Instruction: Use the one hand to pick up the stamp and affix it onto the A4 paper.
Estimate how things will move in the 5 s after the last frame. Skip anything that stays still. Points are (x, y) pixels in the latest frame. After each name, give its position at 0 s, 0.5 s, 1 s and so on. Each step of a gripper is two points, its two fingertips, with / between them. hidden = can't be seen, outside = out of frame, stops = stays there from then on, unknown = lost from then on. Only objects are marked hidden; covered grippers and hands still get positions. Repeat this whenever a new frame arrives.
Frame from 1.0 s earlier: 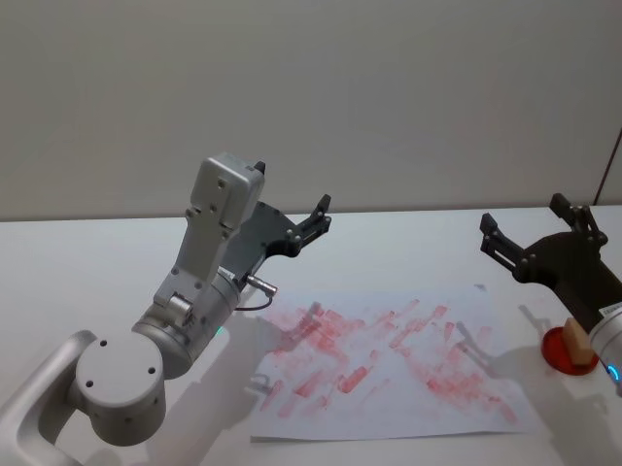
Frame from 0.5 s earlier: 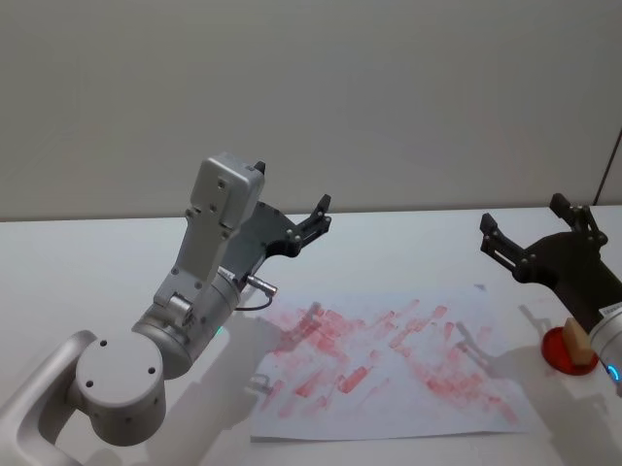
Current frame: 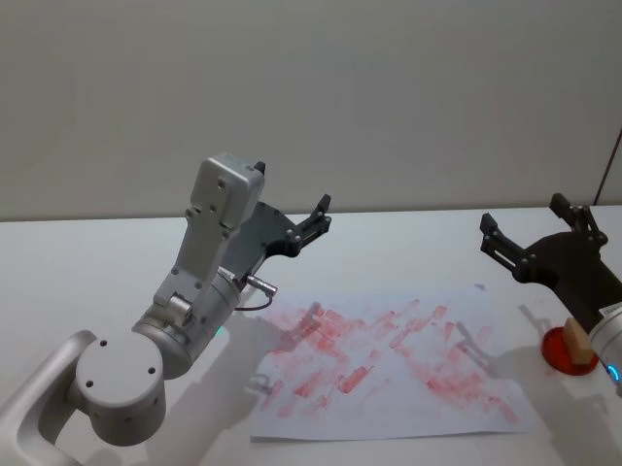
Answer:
wooden stamp block: (579, 341) (579, 341) (579, 341) (579, 341) (579, 341) (579, 341) (579, 341) (579, 341) (581, 341) (567, 319) (514, 279)
robot's right gripper: (485, 223)/(551, 202) (485, 223)/(551, 202) (489, 228)/(555, 208) (531, 266)/(602, 253) (571, 322)/outside (569, 340)/outside (557, 345)/outside (565, 344)/(604, 338) (577, 343)/(592, 341) (565, 326)/(580, 322) (516, 285)/(530, 279)

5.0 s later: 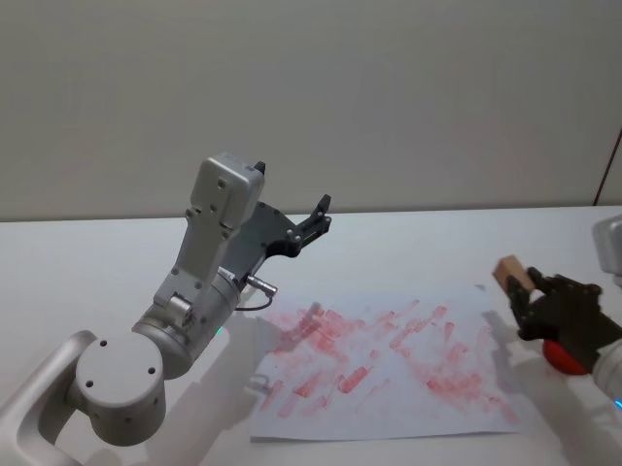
wooden stamp block: (514, 279) (460, 283) (434, 324) (428, 332) (434, 323) (478, 309) (522, 295) (563, 308) (578, 336) stops
robot's right gripper: (516, 285)/(530, 279) (461, 288)/(473, 282) (434, 328)/(445, 321) (428, 342)/(438, 335) (423, 323)/(433, 315) (443, 264)/(454, 256) (505, 264)/(518, 258) (560, 312)/(574, 307) (575, 341)/(589, 336) (572, 345)/(595, 337) (557, 351)/(609, 333)

